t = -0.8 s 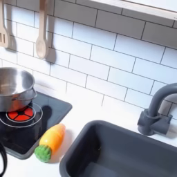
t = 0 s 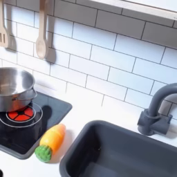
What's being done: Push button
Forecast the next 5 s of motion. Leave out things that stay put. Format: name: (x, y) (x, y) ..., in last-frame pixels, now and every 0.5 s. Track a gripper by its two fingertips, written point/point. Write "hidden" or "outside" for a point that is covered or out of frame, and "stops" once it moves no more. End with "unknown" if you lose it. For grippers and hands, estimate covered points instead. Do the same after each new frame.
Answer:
black robot gripper: outside outside outside outside outside (11, 58)/(7, 58) (11, 43)/(7, 43) (8, 21)/(4, 21) outside outside outside

